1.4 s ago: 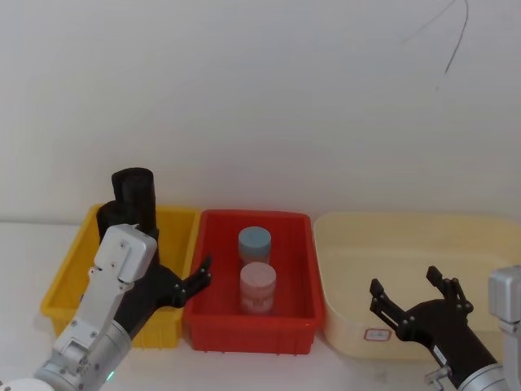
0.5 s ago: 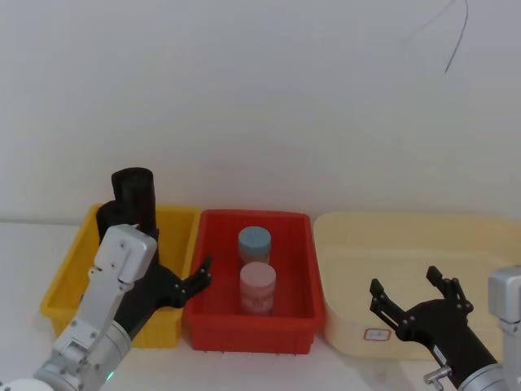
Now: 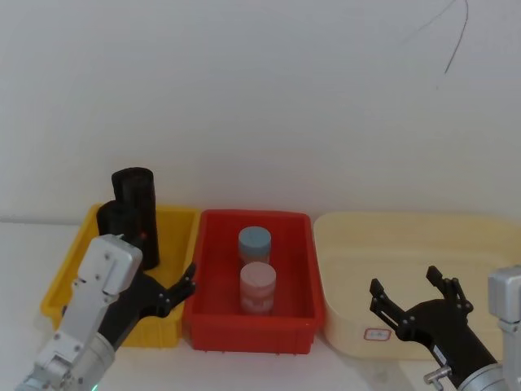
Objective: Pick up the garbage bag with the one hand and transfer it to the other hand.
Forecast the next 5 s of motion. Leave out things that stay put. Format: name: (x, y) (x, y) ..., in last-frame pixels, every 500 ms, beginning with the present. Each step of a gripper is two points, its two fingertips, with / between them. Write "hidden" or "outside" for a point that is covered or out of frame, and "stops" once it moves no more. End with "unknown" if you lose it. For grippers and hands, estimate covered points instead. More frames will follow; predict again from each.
black garbage bag roll: (122, 254) (122, 254) (122, 254) (122, 254) (122, 254) (123, 250) (125, 241) (127, 231) (169, 209) (222, 200) (274, 203)
left gripper: (129, 235)/(193, 266) (110, 239)/(173, 269) (92, 242)/(153, 273) (76, 240)/(137, 270) (85, 231)/(144, 258) (94, 222)/(148, 245) (102, 212)/(146, 232) (111, 203)/(145, 218) (154, 175)/(189, 191) (209, 162)/(244, 180) (263, 161)/(297, 182)

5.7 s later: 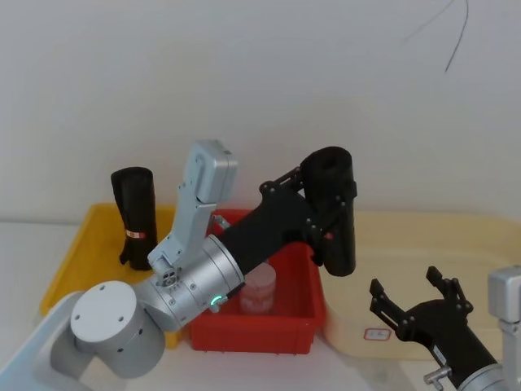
black garbage bag roll: (331, 211) (320, 209) (310, 206) (304, 205) (303, 205) (303, 205) (303, 205) (304, 205) (307, 205) (312, 206) (326, 199)
left gripper: (321, 164)/(353, 187) (308, 161)/(340, 184) (295, 159)/(328, 181) (289, 158)/(322, 179) (288, 158)/(321, 179) (287, 158)/(321, 179) (287, 158)/(321, 179) (287, 158)/(321, 179) (287, 158)/(321, 179) (285, 159)/(323, 181) (282, 158)/(331, 184)
right gripper: (375, 283)/(431, 270) (366, 280)/(422, 264) (357, 277)/(413, 258) (340, 271)/(394, 247) (318, 264)/(369, 232) (304, 255)/(353, 222) (293, 249)/(342, 217) (292, 242)/(337, 215) (302, 234)/(331, 219) (306, 233)/(332, 221) (317, 226)/(344, 214)

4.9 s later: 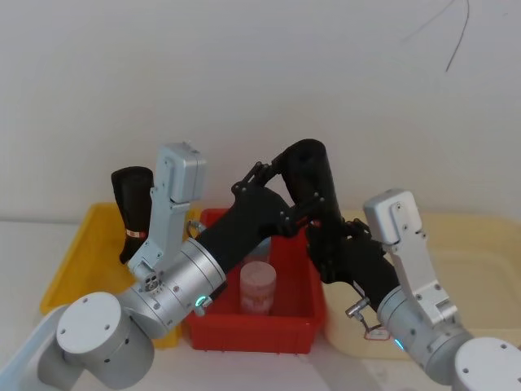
black garbage bag roll: (317, 203) (358, 184) (418, 189) (429, 243) (377, 277) (366, 284) stops
left gripper: (282, 158)/(331, 184) (282, 158)/(331, 184) (282, 158)/(331, 184) (282, 158)/(331, 184) (269, 155)/(320, 180) (226, 150)/(280, 173) (166, 145)/(223, 165) (129, 143)/(189, 161) (118, 143)/(178, 160) (114, 143)/(176, 160) (113, 143)/(174, 160)
right gripper: (310, 230)/(336, 218) (344, 212)/(374, 201) (402, 216)/(435, 209) (420, 233)/(468, 227) (411, 222)/(470, 214) (375, 212)/(434, 200) (323, 240)/(377, 220) (288, 262)/(338, 236) (264, 272)/(313, 245) (244, 281)/(293, 255) (242, 284)/(287, 258)

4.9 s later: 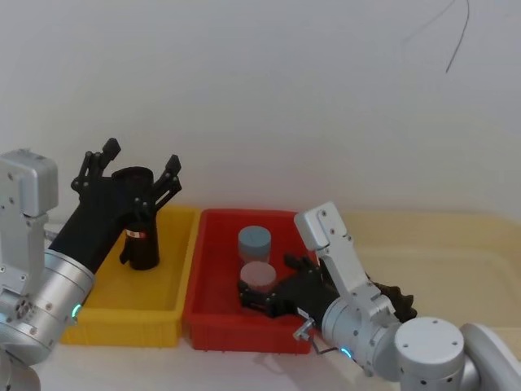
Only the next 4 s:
jar with pink lid: (257, 288) (260, 286) (269, 282) (287, 243) (350, 217) (407, 221) (436, 258) stops
right gripper: (242, 285)/(288, 258) (244, 279)/(283, 258) (252, 275)/(286, 257) (271, 233)/(306, 215) (334, 204)/(372, 192) (390, 199)/(432, 192) (422, 225)/(472, 222) (418, 228)/(474, 224) (396, 220)/(453, 213)

